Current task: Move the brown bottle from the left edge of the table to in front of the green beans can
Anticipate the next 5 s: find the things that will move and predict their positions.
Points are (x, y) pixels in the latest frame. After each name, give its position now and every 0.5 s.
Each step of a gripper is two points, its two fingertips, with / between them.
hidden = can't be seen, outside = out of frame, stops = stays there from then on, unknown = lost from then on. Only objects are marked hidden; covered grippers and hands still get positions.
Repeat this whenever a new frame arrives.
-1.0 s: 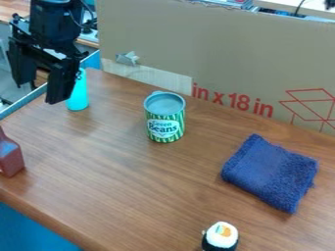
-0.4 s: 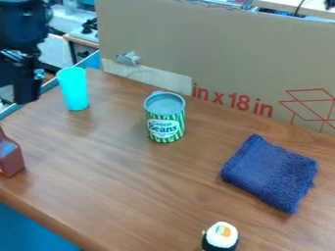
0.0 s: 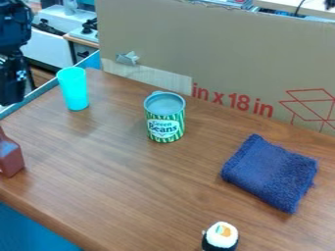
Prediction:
brown bottle: (6, 151) (6, 151) (6, 151) (4, 151) (6, 146) (56, 123) (110, 128) (118, 157) (118, 167) (117, 177) (117, 183)
black robot gripper: (0, 88)/(10, 103) (0, 99)/(3, 114) (0, 112)/(0, 127) (0, 115)/(0, 124) (0, 112)/(0, 118) (41, 89)/(46, 94) (93, 94)/(102, 99) (95, 114)/(107, 121) (81, 106)/(99, 118) (68, 98)/(92, 114) (60, 93)/(87, 112)

